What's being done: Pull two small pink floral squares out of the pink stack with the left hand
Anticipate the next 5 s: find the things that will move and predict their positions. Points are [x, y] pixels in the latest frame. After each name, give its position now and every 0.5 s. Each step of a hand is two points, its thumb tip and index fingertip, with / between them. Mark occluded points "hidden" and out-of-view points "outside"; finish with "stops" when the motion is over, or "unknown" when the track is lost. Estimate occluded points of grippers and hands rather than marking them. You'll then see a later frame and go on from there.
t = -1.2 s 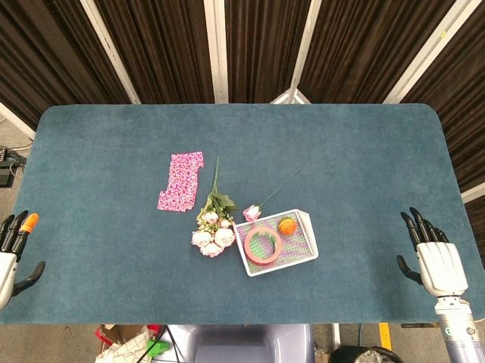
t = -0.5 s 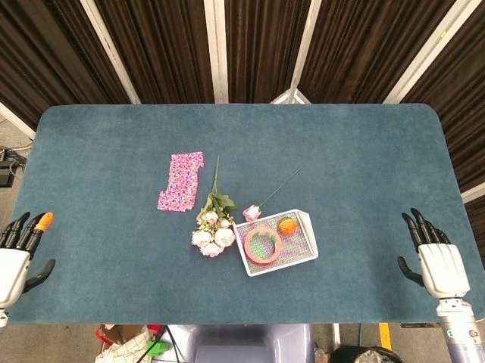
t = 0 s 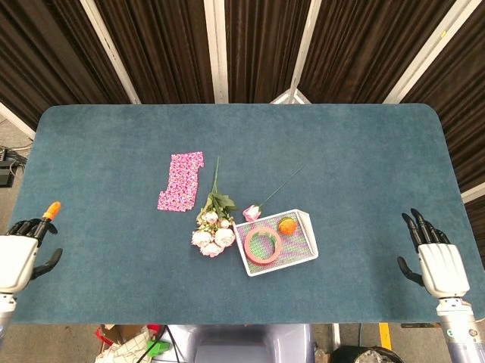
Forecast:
small pink floral square: [173, 201] [173, 201] [173, 201] [173, 201] [173, 201] [174, 204] [169, 211] [163, 219] [156, 228] [152, 234] [152, 234]
left robot hand: [61, 250]/[58, 203] [83, 222]/[98, 188] [114, 209]/[129, 182] [143, 213]/[158, 189] [155, 217]/[168, 196] [160, 221]/[173, 200] [154, 228]/[167, 207] [148, 235]/[161, 215] [141, 244]/[154, 224] [142, 239]/[158, 218] [154, 222]/[169, 201]
right robot hand: [399, 257]/[403, 213] [400, 257]/[403, 213] [402, 256]/[406, 213] [405, 256]/[410, 212] stops

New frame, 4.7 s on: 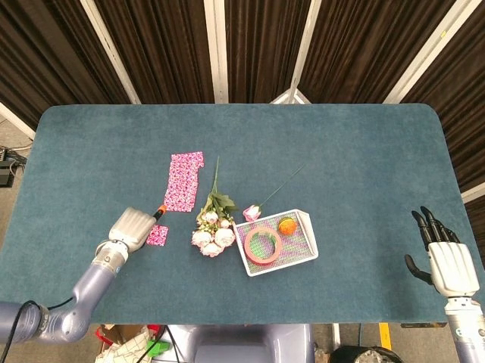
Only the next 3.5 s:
small pink floral square: [178, 202] [178, 202] [177, 201] [159, 200] [142, 200] [131, 200] stops
left robot hand: [146, 229]/[164, 206] [158, 218]/[171, 197] [169, 223]/[180, 202] [153, 222]/[162, 201] [136, 222]/[145, 200] [122, 219]/[132, 198] [129, 222]/[144, 184] [61, 250]/[59, 203]

